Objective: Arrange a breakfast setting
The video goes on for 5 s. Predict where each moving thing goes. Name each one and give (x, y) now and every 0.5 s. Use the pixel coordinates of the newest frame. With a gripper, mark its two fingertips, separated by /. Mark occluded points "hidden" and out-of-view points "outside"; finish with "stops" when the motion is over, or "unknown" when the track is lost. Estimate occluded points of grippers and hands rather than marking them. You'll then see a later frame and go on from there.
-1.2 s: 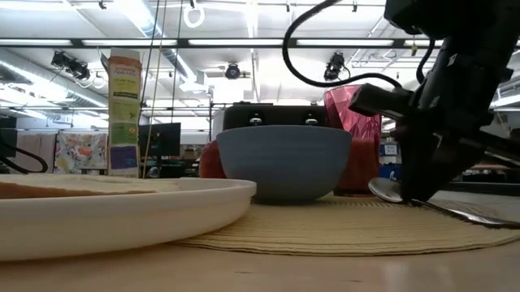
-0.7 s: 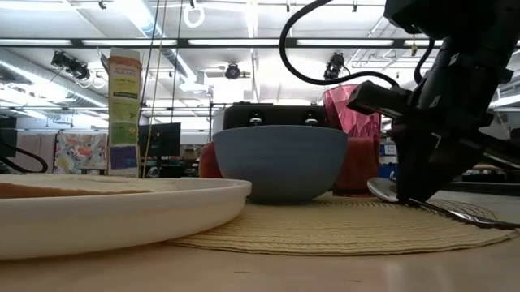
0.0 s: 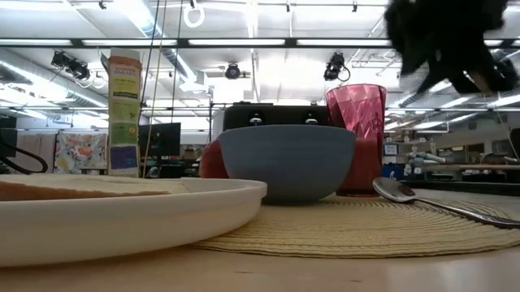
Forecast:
robot's left gripper: outside outside outside outside outside outside (188, 4)/outside (146, 26)/(143, 23) (128, 77)/(124, 75) (129, 72)/(125, 70) (129, 72)/(125, 70)
robot's right gripper: (401, 99)/(414, 113) outside outside outside outside outside outside (423, 21)/(420, 23) (424, 73)/(421, 75) (415, 38)/(413, 40) (417, 28)/(414, 30)

